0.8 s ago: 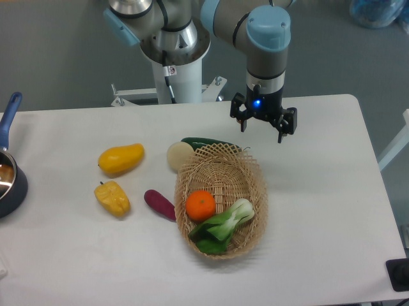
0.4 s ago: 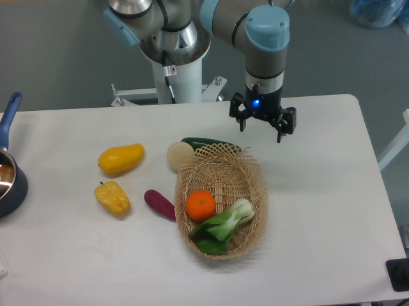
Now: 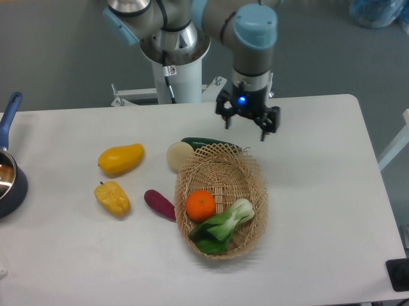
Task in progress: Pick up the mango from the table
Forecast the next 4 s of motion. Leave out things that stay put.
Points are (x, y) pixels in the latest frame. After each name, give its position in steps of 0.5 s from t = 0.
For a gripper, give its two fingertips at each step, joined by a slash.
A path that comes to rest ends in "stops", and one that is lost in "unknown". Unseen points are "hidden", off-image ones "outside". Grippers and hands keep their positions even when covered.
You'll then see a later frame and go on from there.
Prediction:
yellow mango: (121, 159) (121, 159) (121, 159) (121, 159) (121, 159) (119, 158) (117, 157) (144, 157) (199, 164)
gripper: (272, 141)/(239, 131) (211, 137)/(182, 121) (158, 148)/(136, 126) (136, 155)/(118, 131) (133, 169)/(114, 144) (130, 169)/(112, 145) (117, 163)/(114, 159) (142, 161)/(140, 159) (209, 168)/(206, 167)

